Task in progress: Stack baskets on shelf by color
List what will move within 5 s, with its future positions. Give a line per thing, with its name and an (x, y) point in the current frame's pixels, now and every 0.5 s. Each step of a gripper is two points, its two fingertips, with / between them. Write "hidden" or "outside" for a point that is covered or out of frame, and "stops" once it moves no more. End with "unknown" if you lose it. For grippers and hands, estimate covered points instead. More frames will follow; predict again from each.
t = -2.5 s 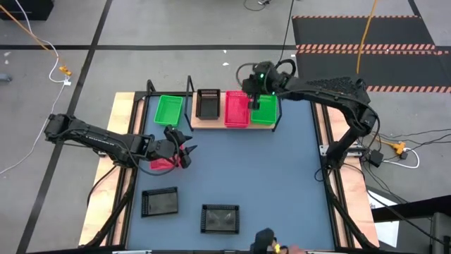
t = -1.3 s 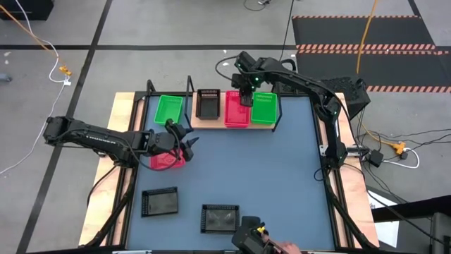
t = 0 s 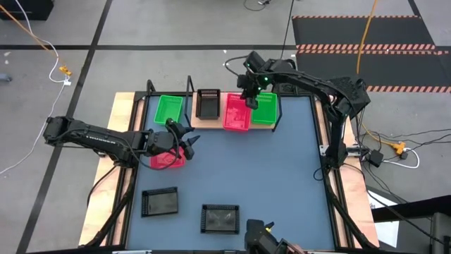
robot's right gripper: (240, 98)/(240, 98) (240, 98)/(240, 95) (236, 91)/(236, 85) (240, 102)/(241, 96) (239, 94)/(239, 94) (241, 96)/(241, 96) (242, 99)/(242, 99) (241, 100)/(241, 98) (238, 91)/(239, 85) (237, 95)/(238, 89) (238, 94)/(238, 92)

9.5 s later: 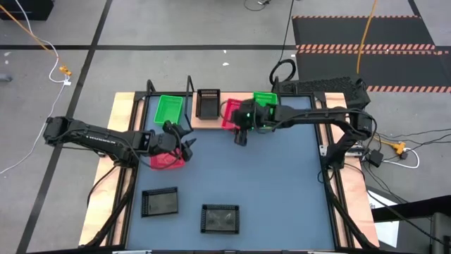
black basket: (220, 219) (220, 219) (220, 219) (220, 219) (220, 219) (220, 219) (220, 219) (220, 219) (220, 219) (219, 216) (215, 201)
robot's left gripper: (191, 132)/(196, 139) (191, 133)/(196, 140) (191, 133)/(196, 140) (191, 132)/(196, 140) (192, 133)/(197, 140) (189, 139)/(194, 146) (188, 139)/(193, 145) (195, 138)/(200, 145) (196, 137)/(202, 144) (196, 144)/(200, 152) (198, 144)/(202, 152)
robot's right gripper: (228, 127)/(230, 120) (228, 133)/(229, 126) (231, 126)/(231, 125) (230, 117)/(230, 116) (227, 118)/(227, 115) (222, 145)/(222, 140) (223, 151)/(224, 147) (229, 180)/(227, 175) (233, 187)/(231, 184) (235, 209)/(229, 205) (236, 218)/(231, 215)

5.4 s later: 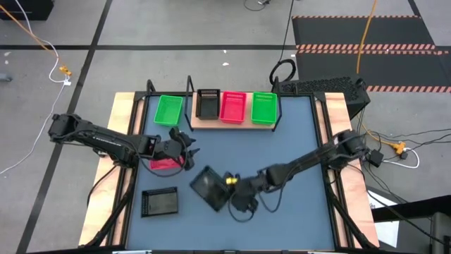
black basket: (212, 188) (210, 119) (208, 87) (211, 98) (211, 97) (211, 101) (211, 103) (211, 103) stops
robot's left gripper: (196, 141)/(200, 149) (188, 113)/(194, 120) (191, 113)/(196, 120) (192, 120)/(196, 127) (192, 116)/(197, 123) (192, 110)/(197, 117) (191, 104)/(197, 112) stops
robot's right gripper: (224, 198)/(224, 198) (215, 128)/(215, 128) (206, 104)/(206, 104) (212, 109)/(212, 109) (209, 108)/(209, 108) (209, 111)/(209, 110) (207, 114)/(208, 108) (207, 117)/(208, 109) (208, 124)/(208, 119) (211, 123)/(211, 121) (207, 119)/(207, 114)

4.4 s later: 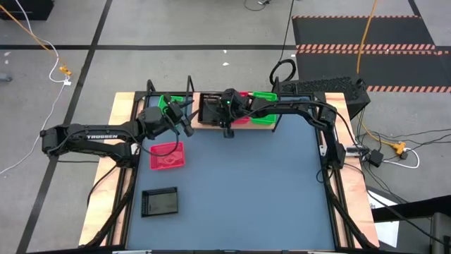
robot's left gripper: (194, 101)/(199, 110) (194, 101)/(199, 110) (186, 105)/(191, 113) (173, 114)/(180, 121) (166, 114)/(173, 120) (168, 110)/(176, 117) (168, 109)/(176, 115) (164, 114)/(171, 120) (164, 114)/(171, 120) (168, 127)/(175, 132) (178, 136)/(183, 142)
robot's right gripper: (211, 124)/(211, 121) (208, 119)/(207, 116) (210, 129)/(209, 122) (202, 155)/(200, 147) (196, 140)/(195, 131) (191, 175)/(188, 168) (184, 161)/(181, 154) (187, 161)/(183, 155) (188, 174)/(184, 169) (189, 194)/(183, 190) (185, 207)/(179, 203)

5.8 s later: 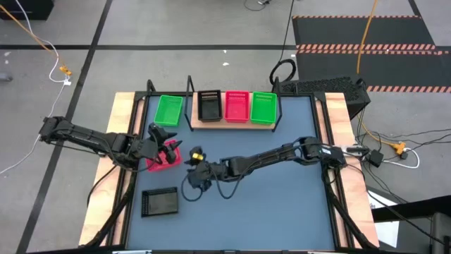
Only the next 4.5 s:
robot's left gripper: (177, 134)/(182, 141) (179, 145)/(182, 152) (169, 126)/(175, 132) (164, 117)/(171, 122) (166, 119)/(171, 125) (163, 113)/(170, 117) (163, 94)/(168, 96) (161, 91)/(167, 94) (165, 94)/(171, 100) (165, 97)/(168, 100)
robot's right gripper: (187, 170)/(184, 163) (206, 164)/(206, 156) (227, 159)/(228, 151) (228, 152)/(231, 144) stops

